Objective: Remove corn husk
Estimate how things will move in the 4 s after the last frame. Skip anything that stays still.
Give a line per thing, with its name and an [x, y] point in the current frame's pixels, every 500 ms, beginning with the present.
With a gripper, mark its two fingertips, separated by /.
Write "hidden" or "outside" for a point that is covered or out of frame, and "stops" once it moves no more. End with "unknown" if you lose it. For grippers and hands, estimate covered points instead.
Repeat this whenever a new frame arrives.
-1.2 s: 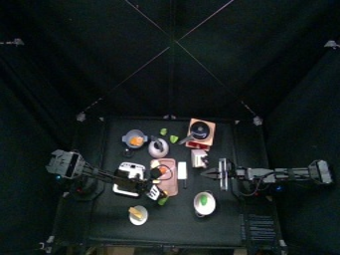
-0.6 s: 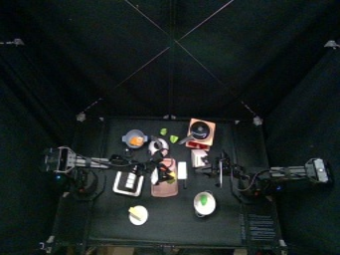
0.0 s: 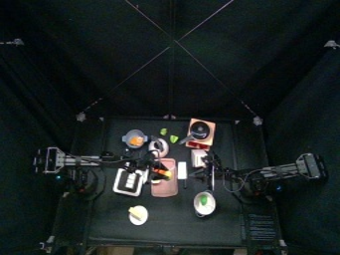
yellow-green toy corn: [167, 175] [163, 171] [171, 183] [178, 196] [186, 208] stops
robot's left gripper: [168, 169]/[166, 179] [161, 163]/[159, 174] [161, 166]/[160, 174] [163, 167]/[162, 175] [163, 166]/[162, 178] stops
robot's right gripper: [192, 176]/[192, 176] [186, 179]/[186, 179] [183, 180]/[183, 176] [183, 182]/[183, 178] [186, 199]/[186, 193] [189, 211]/[188, 199] [189, 214]/[187, 202] [187, 214]/[185, 202] [185, 213]/[184, 203]

